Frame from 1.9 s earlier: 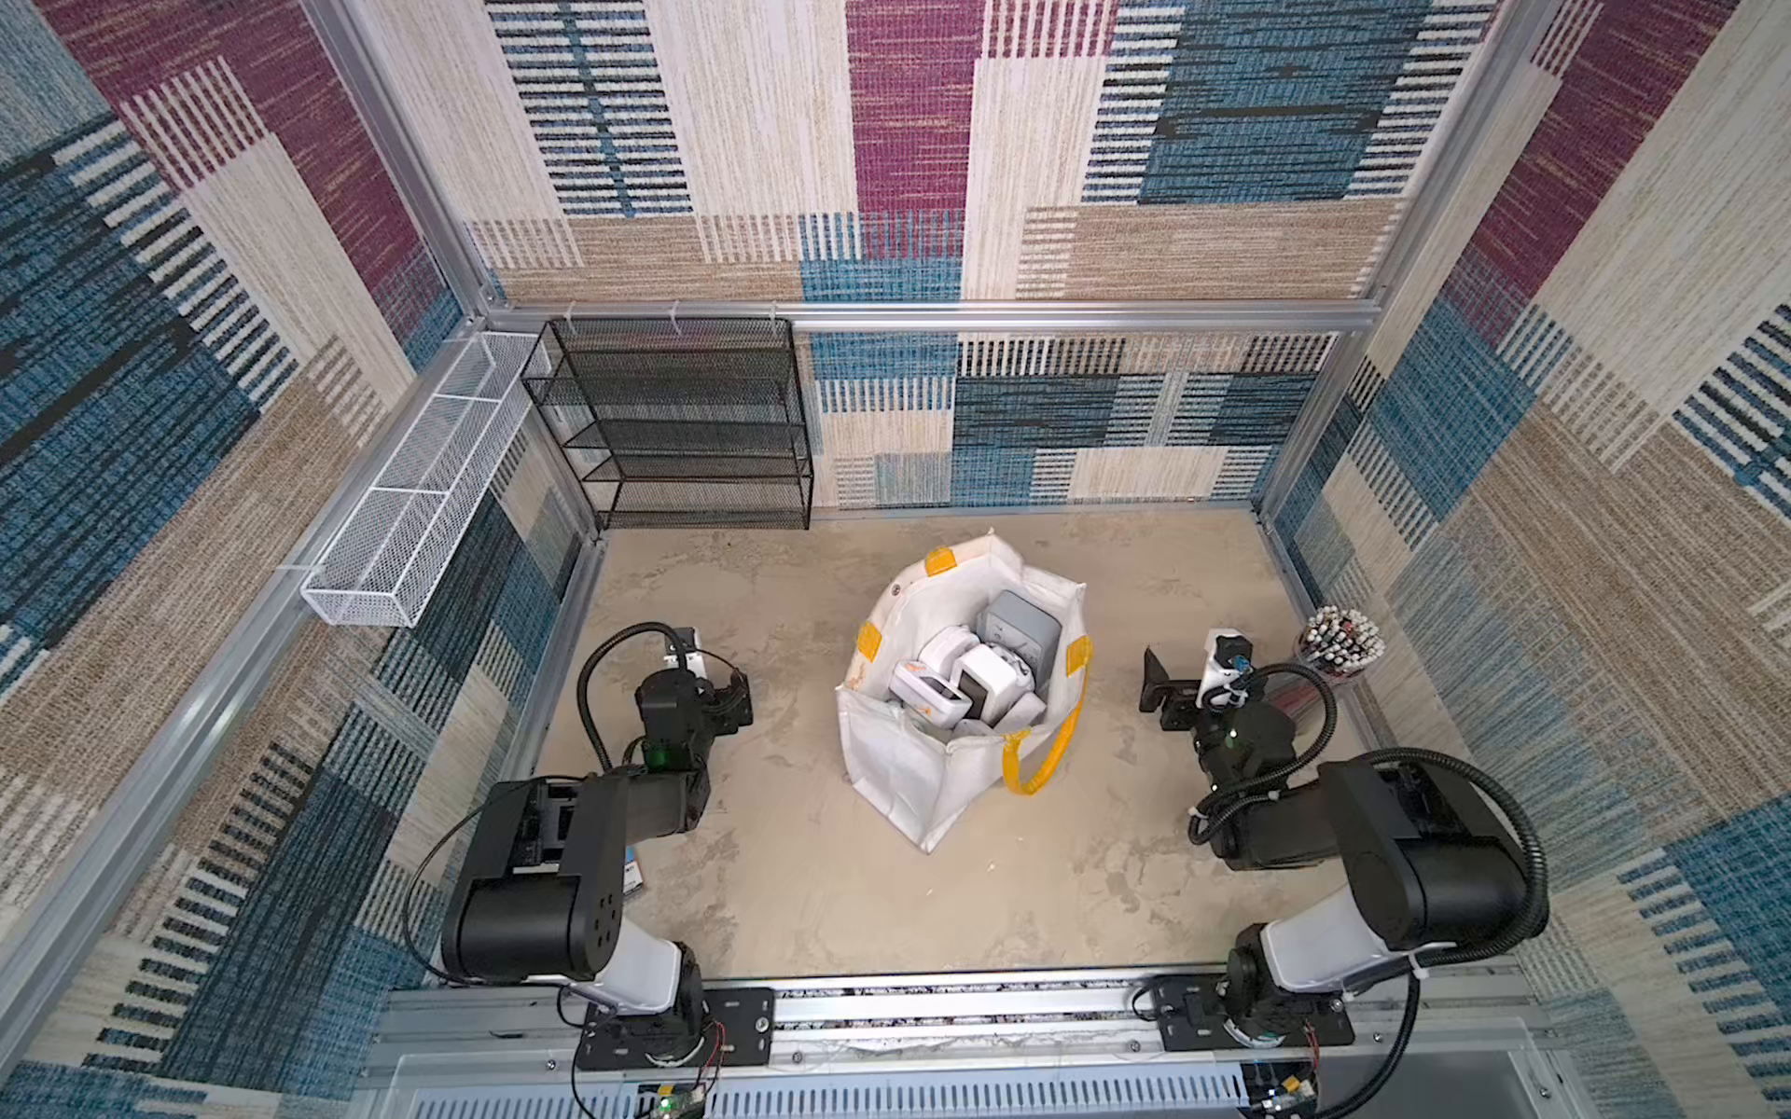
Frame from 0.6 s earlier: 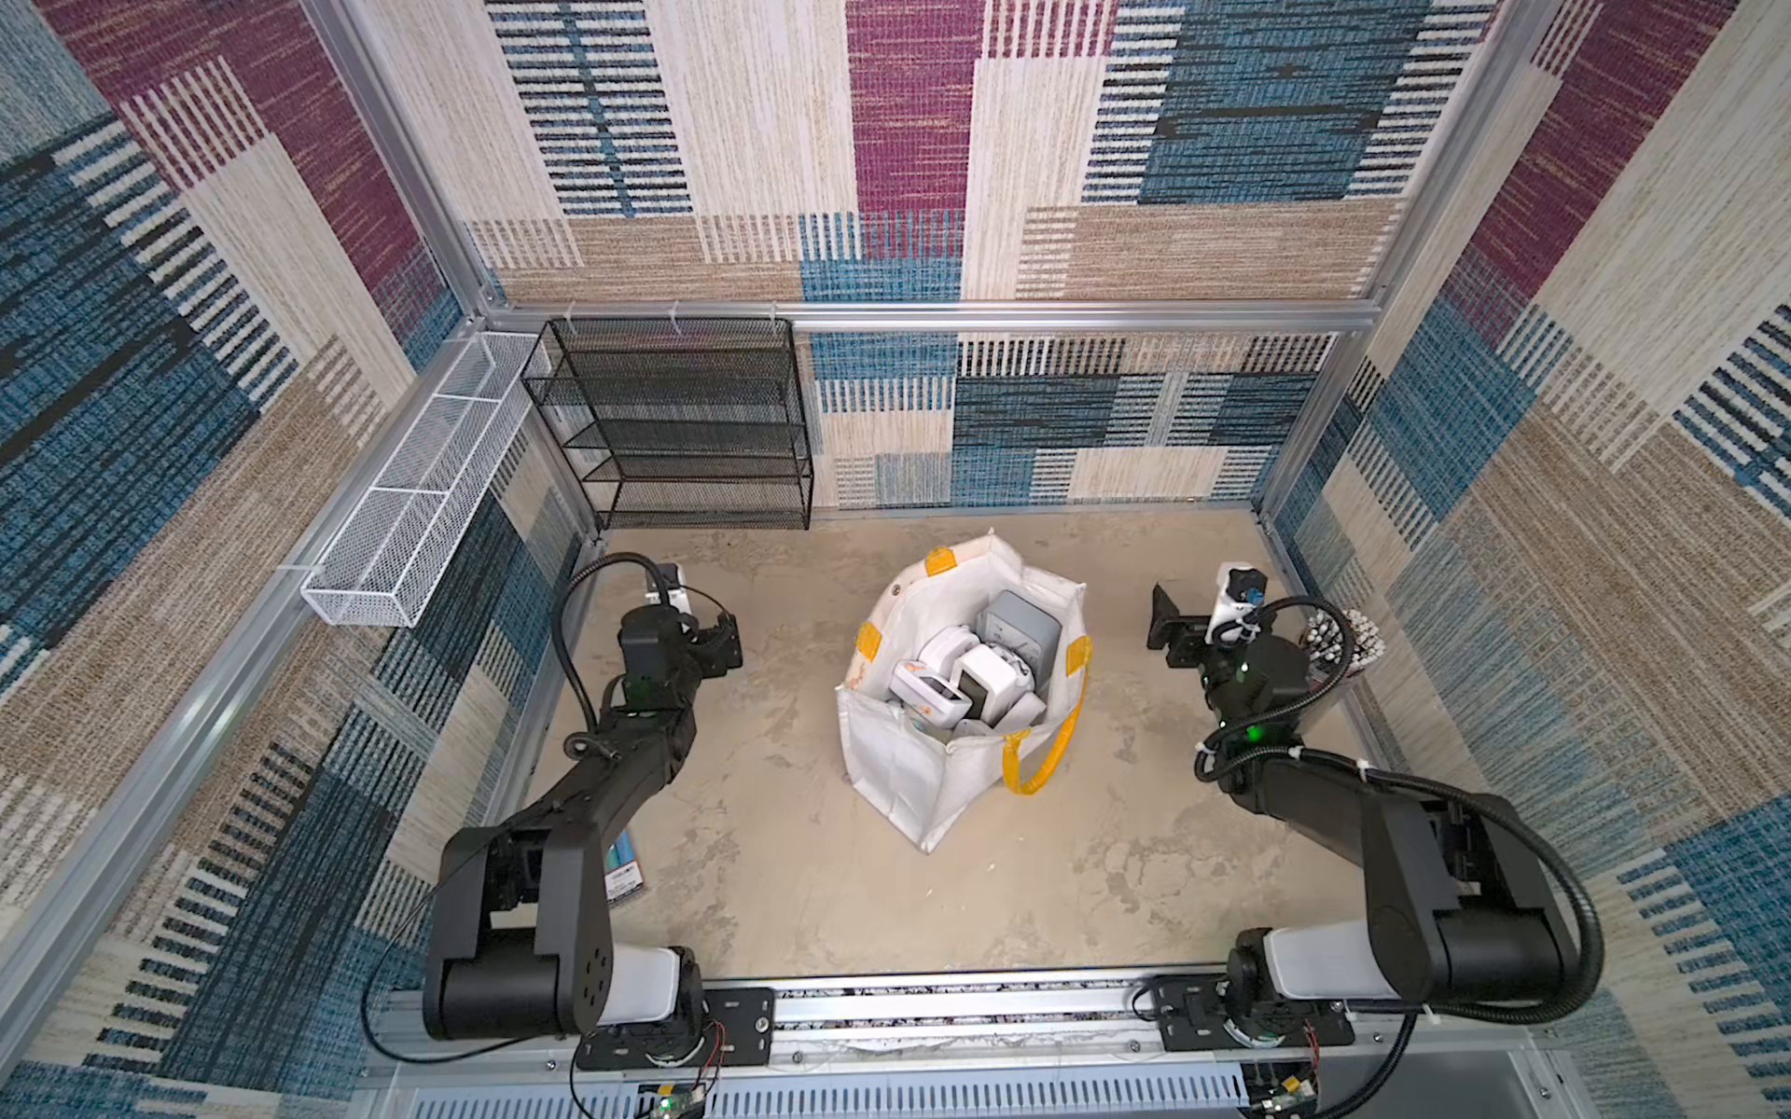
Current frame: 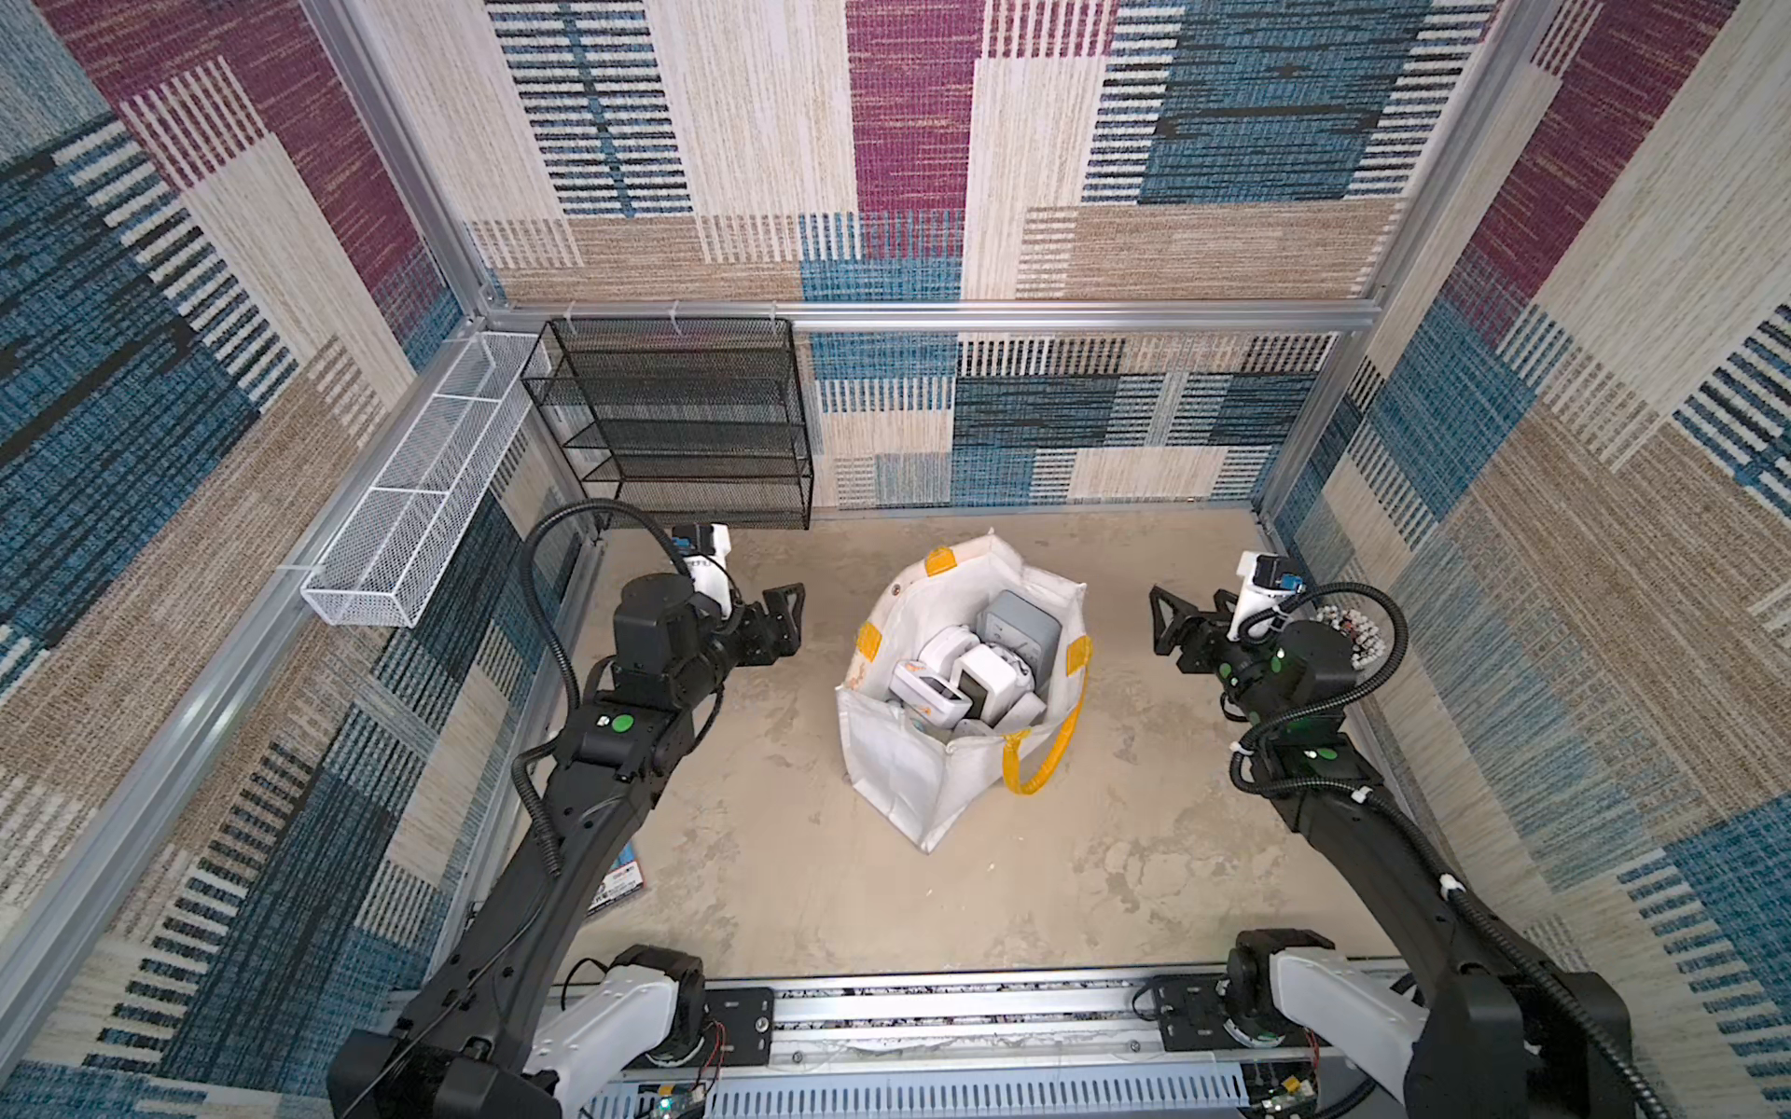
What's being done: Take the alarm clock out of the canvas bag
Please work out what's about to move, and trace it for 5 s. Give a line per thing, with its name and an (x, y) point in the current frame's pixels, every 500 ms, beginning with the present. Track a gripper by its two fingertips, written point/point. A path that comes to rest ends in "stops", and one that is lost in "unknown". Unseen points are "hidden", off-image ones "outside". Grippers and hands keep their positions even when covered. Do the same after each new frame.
white canvas bag with yellow handles: (960, 688) (960, 688) (960, 688) (960, 686) (942, 669) (917, 648) (898, 638) (903, 655) (911, 674) stops
long white rectangular alarm clock: (991, 680) (991, 680) (991, 680) (991, 680) (970, 669) (941, 650) (920, 636) (919, 643) (921, 653) stops
small white alarm clock with orange button: (929, 691) (929, 691) (929, 691) (929, 689) (907, 671) (879, 643) (865, 630) (871, 652) (873, 667) stops
robot's left gripper: (741, 594)/(802, 590) (838, 616)/(891, 622) (855, 636)/(895, 646) (876, 637)/(880, 638) (862, 596)/(867, 597) (832, 564)/(836, 565) (830, 536)/(835, 537) (842, 574)/(847, 574) (850, 603)/(855, 604) (858, 617)/(863, 617) (858, 619)/(862, 619)
robot's right gripper: (1154, 591)/(1215, 593) (1145, 615)/(1201, 617) (1147, 617)/(1207, 620) (1140, 620)/(1199, 619) (1139, 610)/(1193, 609) (1129, 619)/(1178, 620) (1123, 628)/(1169, 628) (1113, 642)/(1156, 637) (1098, 658)/(1140, 651) (1096, 675)/(1135, 662) (1052, 695)/(1089, 676)

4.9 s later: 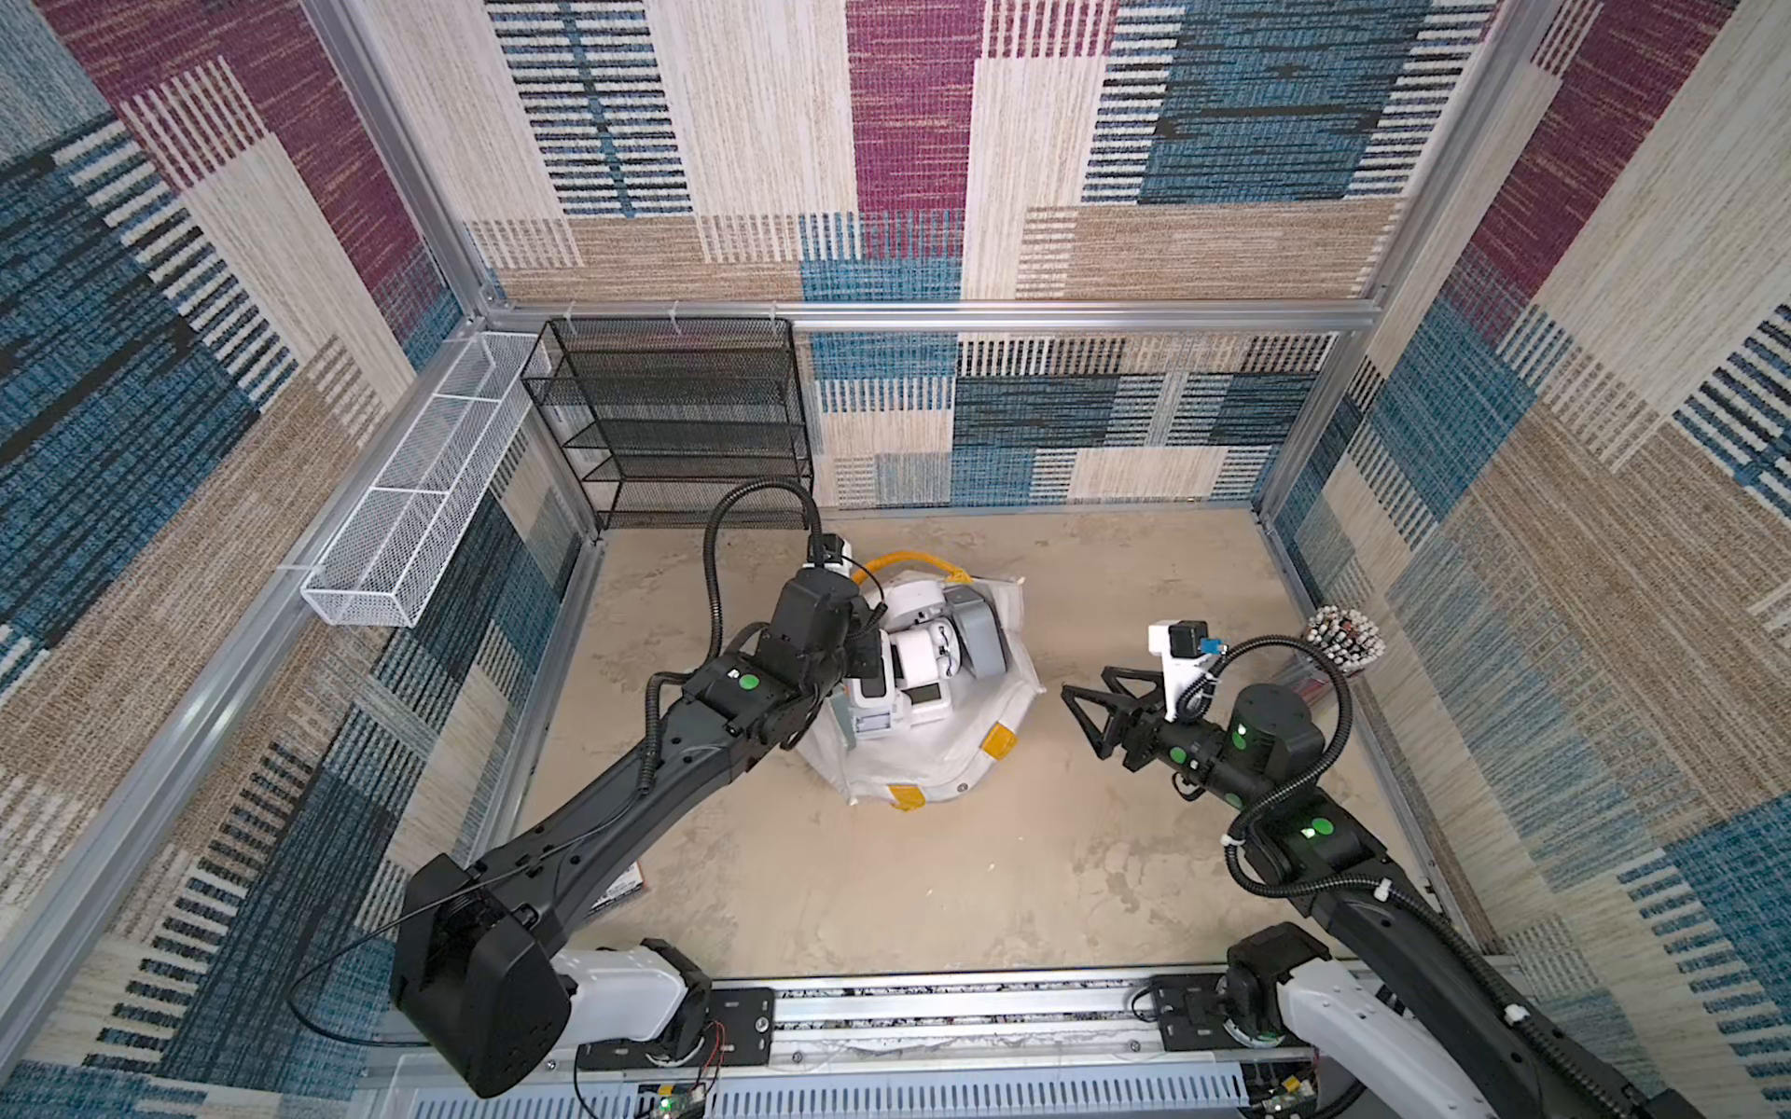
small white alarm clock with orange button: (873, 671) (873, 671) (873, 671) (873, 671) (872, 673) (870, 674) (870, 674) (870, 676) (872, 683) (873, 693) (873, 712)
robot's right gripper: (1063, 692)/(1101, 674) (1010, 706)/(1047, 685) (959, 711)/(997, 689) (926, 706)/(965, 688) (908, 693)/(948, 676) (893, 681)/(940, 660) (896, 671)/(941, 651) (896, 671)/(926, 657) (902, 672)/(930, 658) (911, 677)/(938, 663) (921, 677)/(950, 663)

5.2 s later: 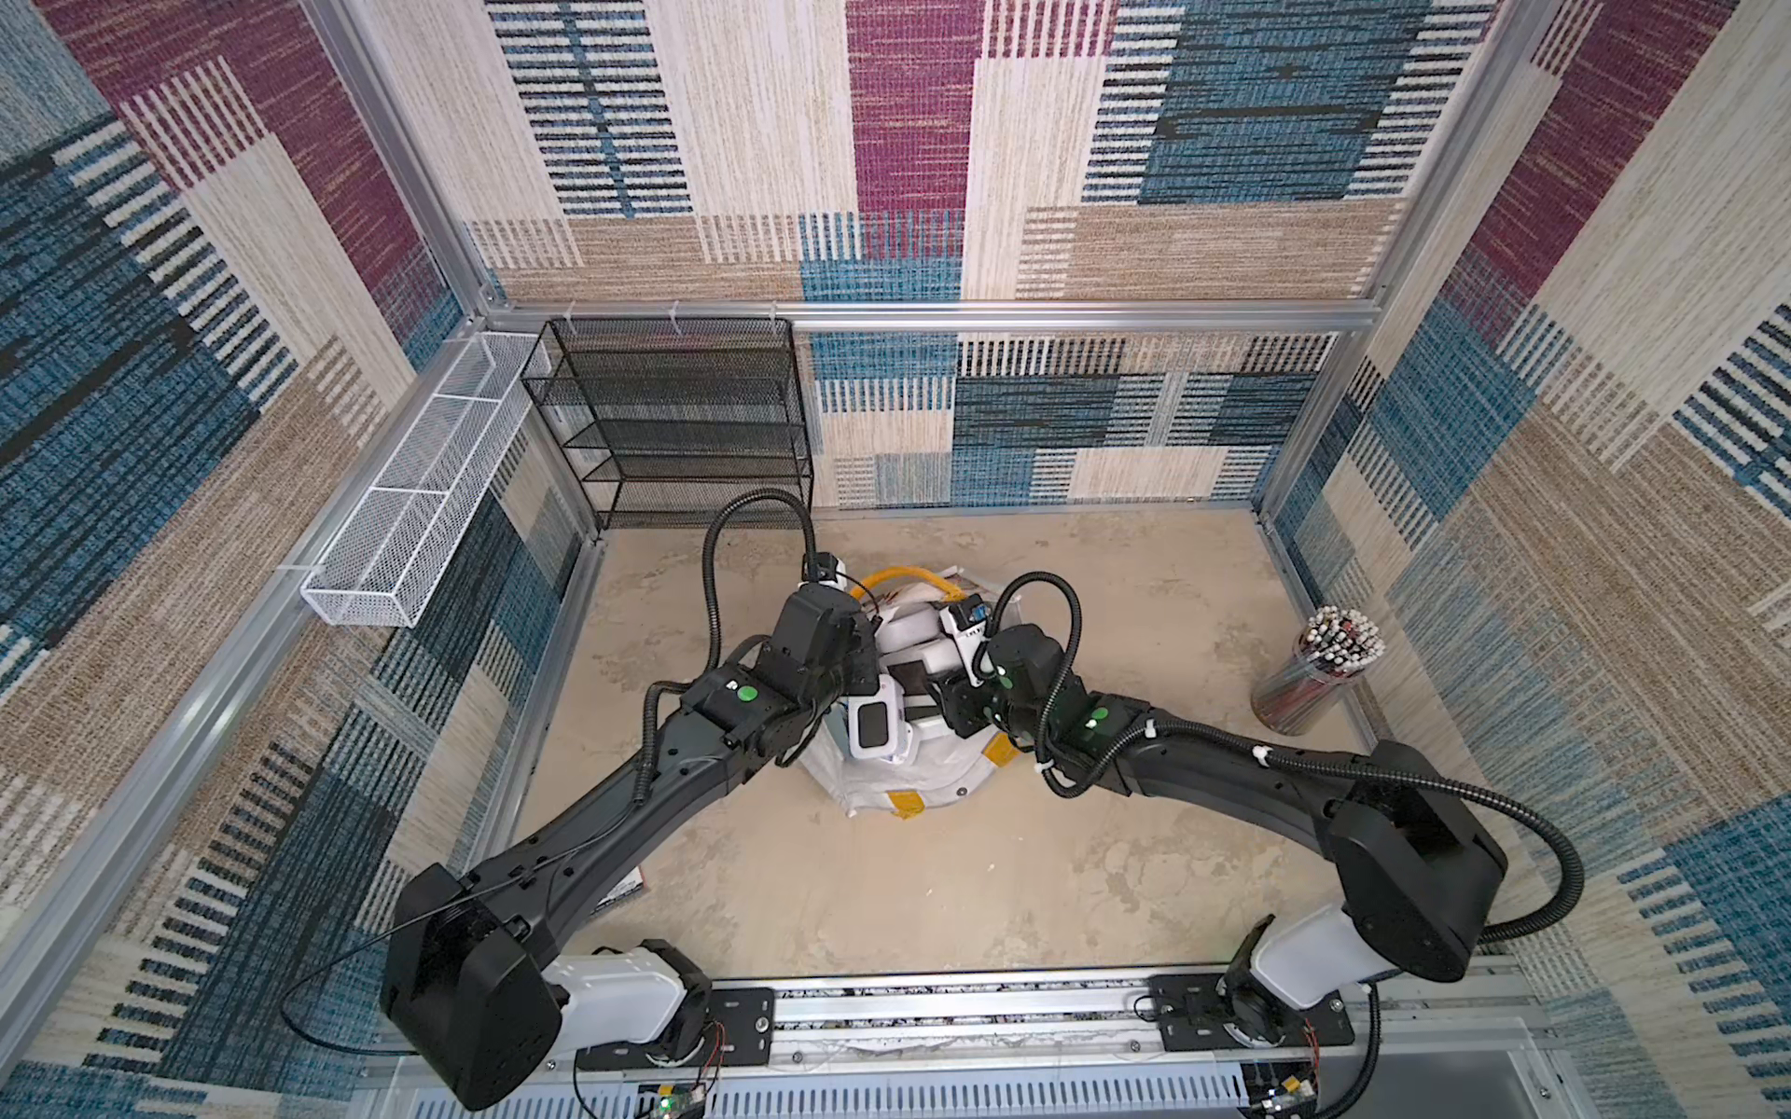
long white rectangular alarm clock: (929, 674) (937, 677) (955, 678) (971, 683) (996, 683) (1030, 669) (1065, 657) (1101, 655) (1142, 657) (1147, 646) (1142, 638)
robot's right gripper: (925, 679)/(954, 664) (938, 681)/(968, 666) (958, 684)/(987, 669) (980, 698)/(1008, 680) (1008, 700)/(1036, 683) (1046, 686)/(1074, 669) (1080, 675)/(1110, 662) (1108, 667)/(1141, 661) (1135, 664)/(1170, 664) (1136, 650)/(1170, 651) (1126, 636)/(1160, 637)

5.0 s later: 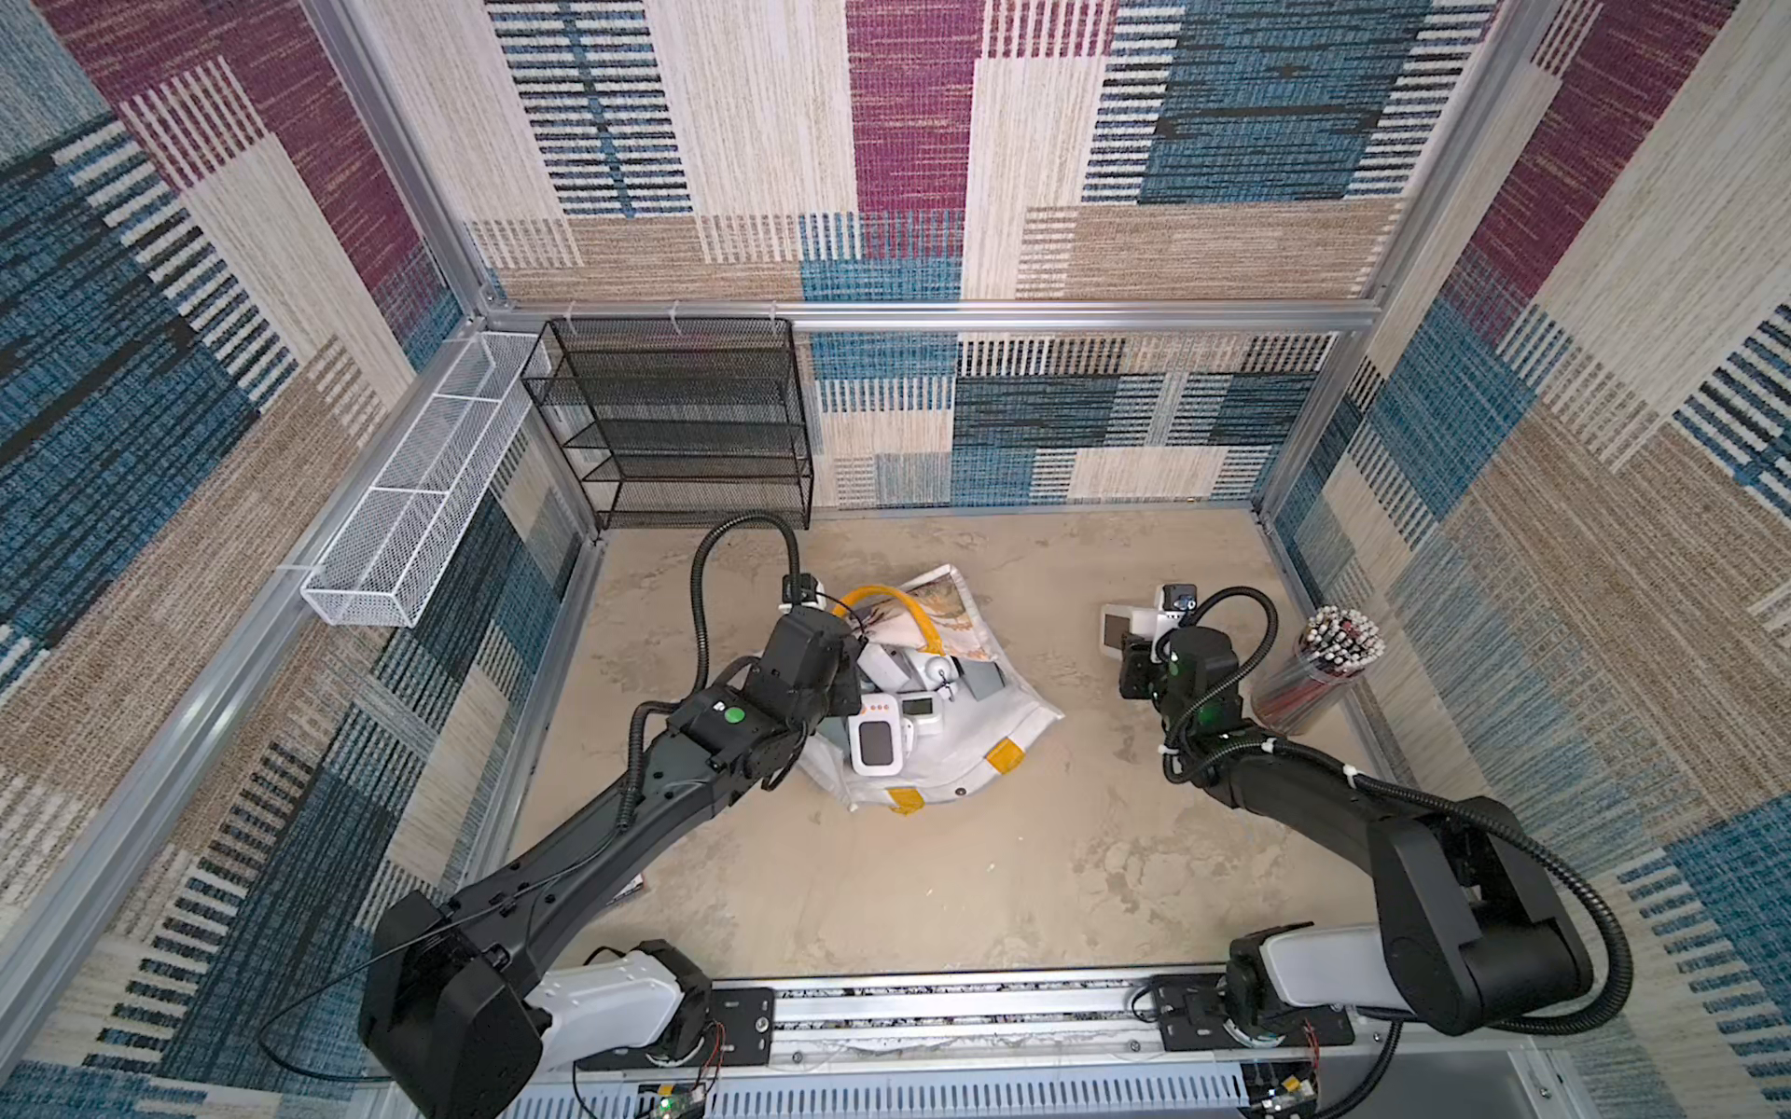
long white rectangular alarm clock: (1142, 638) (1133, 674) stops
robot's right gripper: (1126, 636)/(1160, 637) (1117, 652)/(1161, 652) (1113, 662)/(1164, 662) (1110, 658)/(1172, 660) (1110, 646)/(1178, 652) (1104, 658)/(1165, 668) (1073, 677)/(1128, 683) (1065, 692)/(1115, 700) (1040, 703)/(1088, 708) (1013, 706)/(1059, 708) (982, 708)/(1028, 706)

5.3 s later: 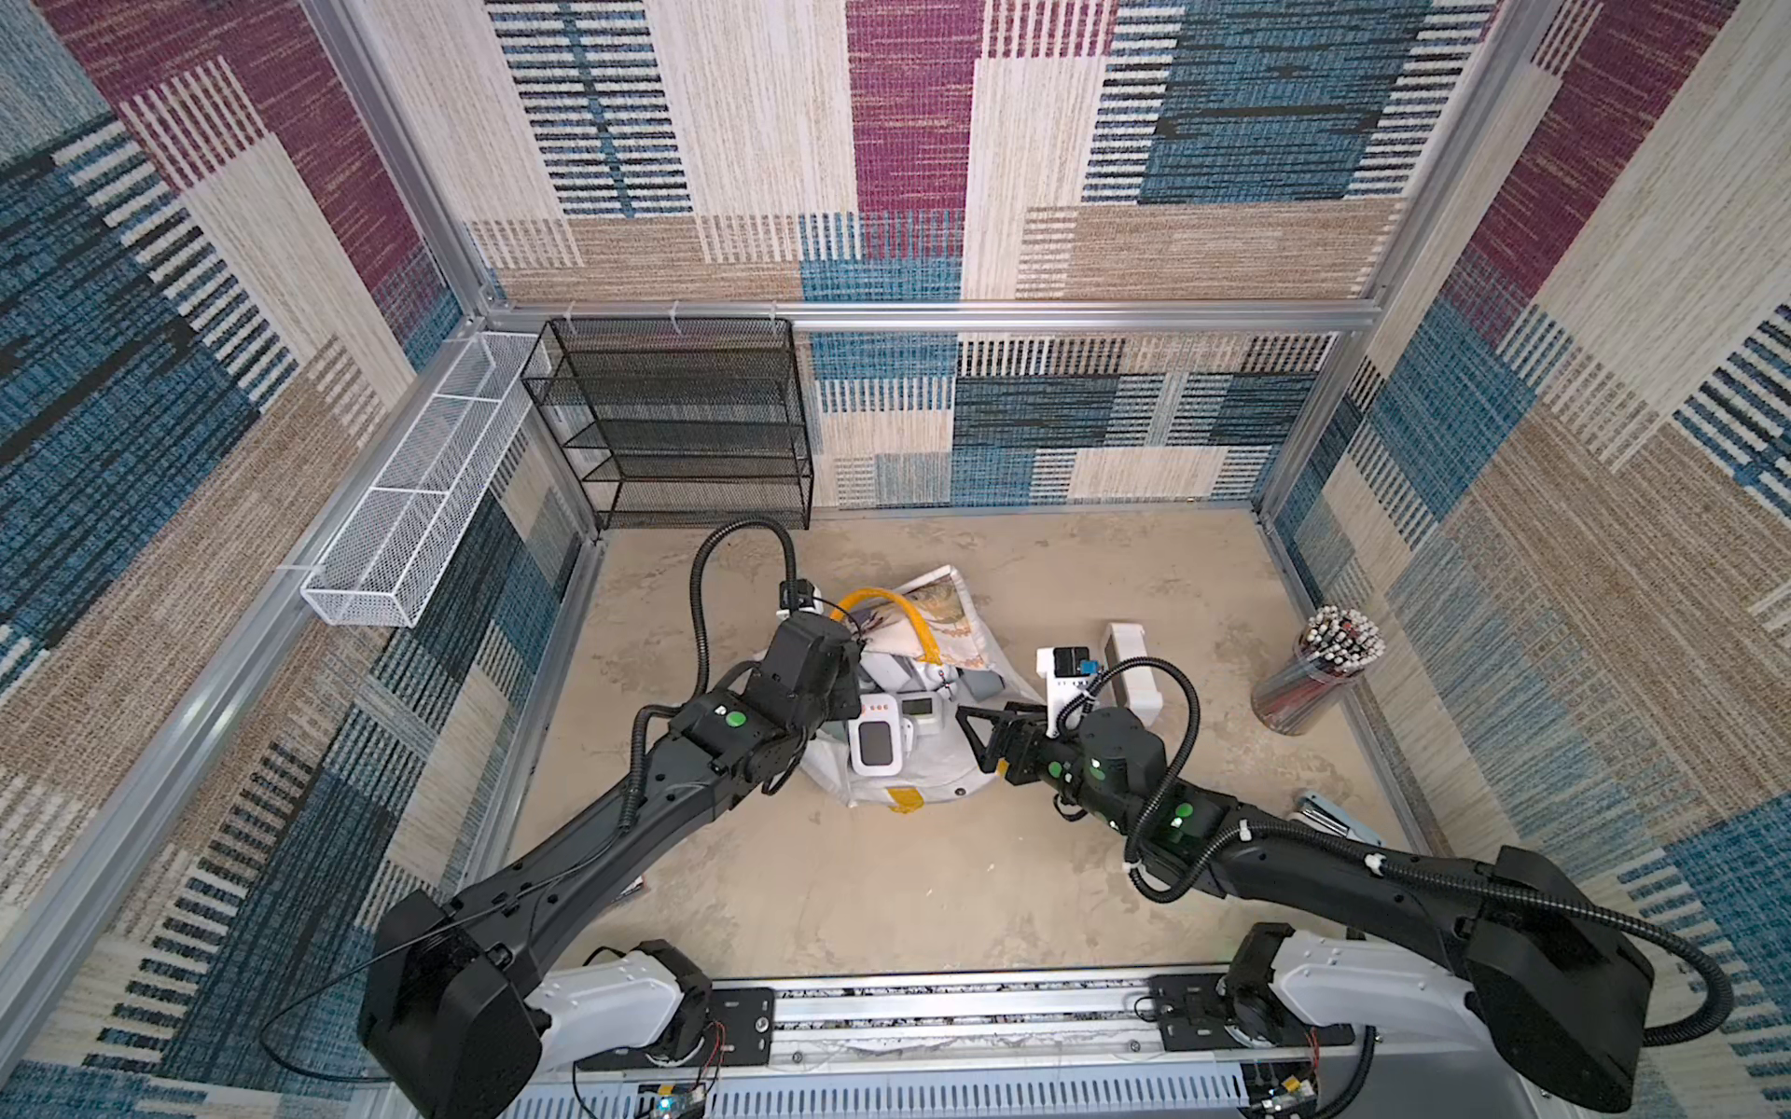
robot's right gripper: (959, 713)/(1004, 709) (920, 721)/(965, 713) (898, 725)/(936, 714) (884, 730)/(922, 718) (884, 729)/(923, 716) (882, 733)/(922, 717) (858, 728)/(899, 709) (844, 734)/(886, 710) (851, 750)/(882, 728) stops

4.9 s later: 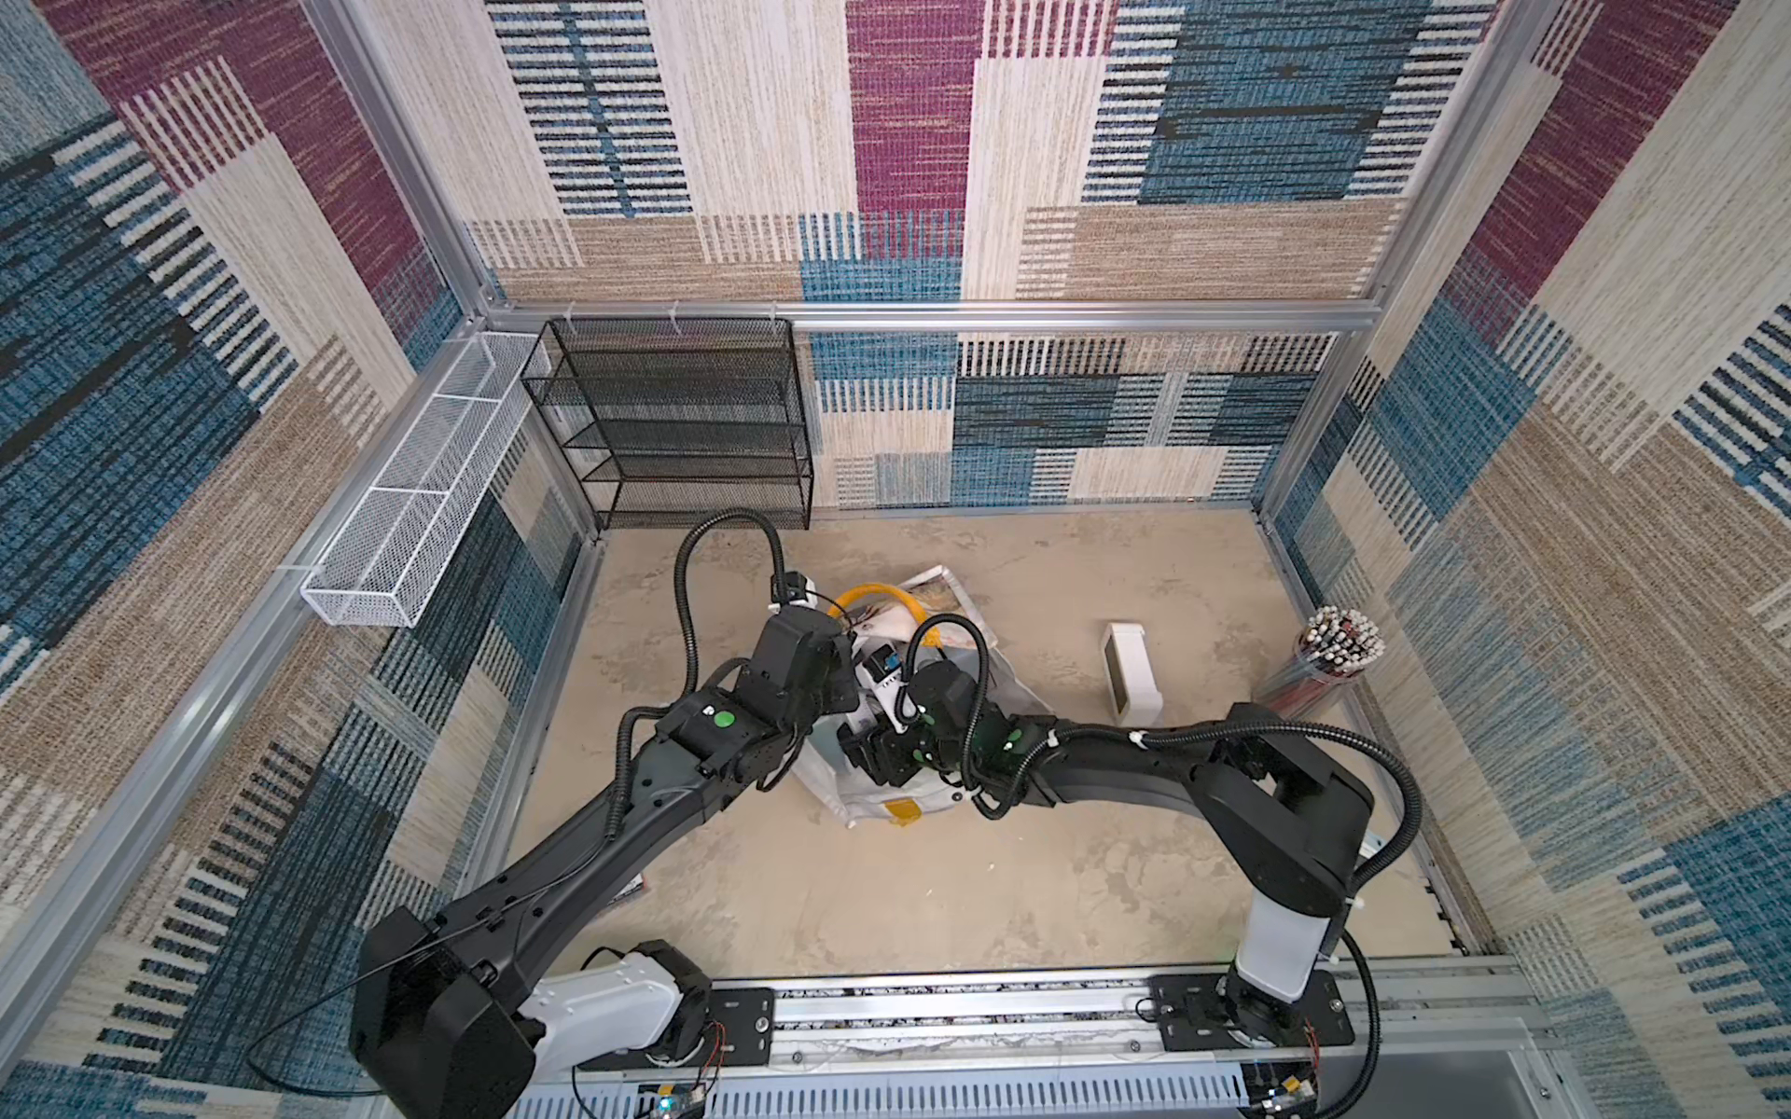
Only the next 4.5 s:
small white alarm clock with orange button: (856, 741) (854, 741) (865, 741) (887, 739) (909, 736) (942, 733) (1002, 718) (1052, 700) (1077, 692) (1087, 684)
robot's right gripper: (843, 748)/(874, 724) (856, 754)/(876, 737) (858, 750)/(878, 734) (888, 756)/(908, 740) (913, 757)/(933, 739) (942, 759)/(962, 740) (1010, 731)/(1033, 718) (1052, 716)/(1077, 709) (1068, 709)/(1095, 707) (1079, 694)/(1106, 694)

